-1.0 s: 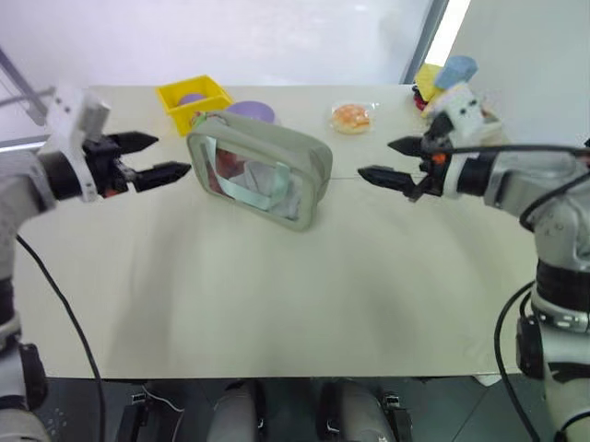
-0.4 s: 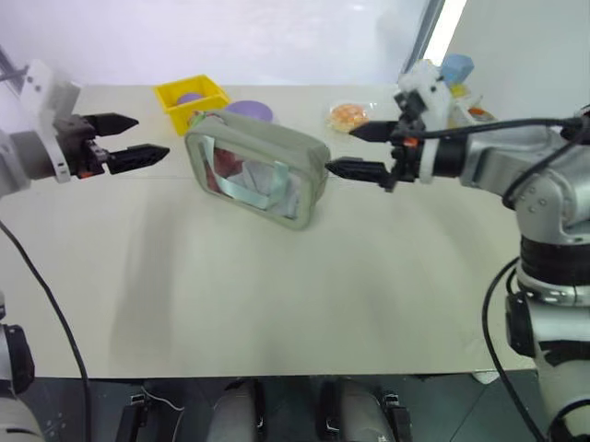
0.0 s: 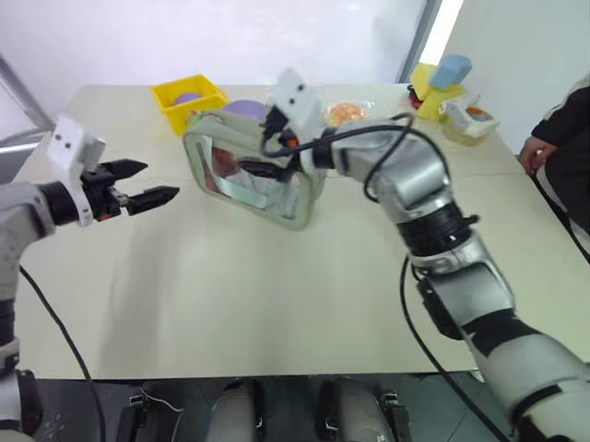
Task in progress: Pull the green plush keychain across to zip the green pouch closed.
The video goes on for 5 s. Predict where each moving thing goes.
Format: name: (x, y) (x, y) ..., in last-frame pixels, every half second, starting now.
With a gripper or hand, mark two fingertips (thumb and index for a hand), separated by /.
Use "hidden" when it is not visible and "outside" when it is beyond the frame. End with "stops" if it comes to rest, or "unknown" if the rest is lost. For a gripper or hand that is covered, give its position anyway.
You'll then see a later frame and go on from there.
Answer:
green pouch with clear window: (254, 168) (250, 171) (263, 197) (258, 202) (260, 204) (262, 206) stops
green plush keychain: (195, 122) (189, 128) (181, 176) (175, 179) (180, 175) (183, 176) (187, 178) (192, 175) (214, 167) (236, 159) (242, 157)
left gripper: (148, 165)/(180, 190) (142, 155)/(182, 178) (112, 136)/(152, 159) (120, 139)/(159, 163) (125, 140)/(163, 164) (125, 137)/(162, 162) (151, 152)/(183, 173) (173, 158)/(198, 179) (189, 140)/(215, 170) (206, 122)/(233, 160) (181, 170)/(203, 207)
right gripper: (257, 126)/(237, 163) (234, 147)/(230, 165) (260, 167)/(254, 178) (254, 179)/(246, 194) (274, 173)/(258, 205) (310, 187)/(301, 219) (306, 194)/(298, 212) (305, 195)/(297, 210) (304, 192)/(295, 207) (303, 188)/(293, 204) (303, 186)/(293, 202)
human hand: (534, 169)/(529, 175) (530, 170)/(526, 176) (536, 175)/(530, 180) (535, 173)/(530, 178) (540, 175)/(534, 181) (550, 182)/(541, 186) (551, 180)/(543, 185) (540, 171)/(535, 178) (553, 180)/(548, 186) (565, 190)/(560, 195) (558, 187)/(548, 192)

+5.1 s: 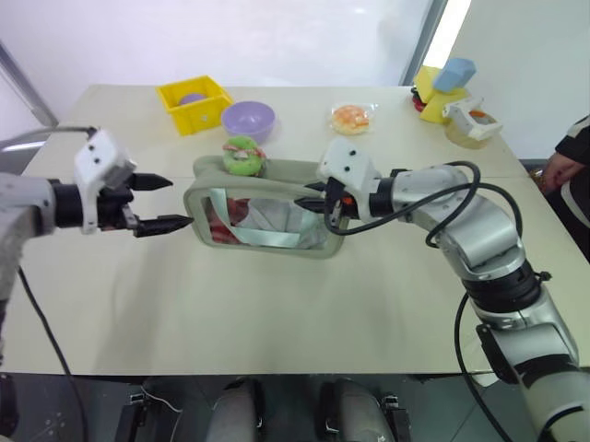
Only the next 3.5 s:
green pouch with clear window: (265, 208) (265, 208) (270, 209) (271, 209) (272, 207) (276, 204) (288, 207) (287, 207)
green plush keychain: (242, 157) (242, 157) (244, 160) (245, 162) (290, 143) (359, 134) (388, 210) (365, 239)
left gripper: (173, 183)/(195, 219) (190, 189)/(198, 195) (193, 193)/(200, 201) (194, 196)/(201, 203) (195, 195)/(202, 202) (198, 193)/(205, 201) (210, 194)/(219, 200) (207, 199)/(219, 214)
right gripper: (303, 186)/(293, 202) (303, 188)/(292, 203) (295, 133)/(278, 159) (266, 125)/(246, 148) (294, 128)/(281, 142) (359, 125)/(355, 130) (388, 203)/(384, 210) (372, 226)/(367, 240)
human hand: (555, 186)/(544, 191) (535, 170)/(532, 178) (551, 180)/(547, 187) (566, 188)/(560, 194) outside outside (558, 184)/(552, 191) (565, 178)/(560, 185)

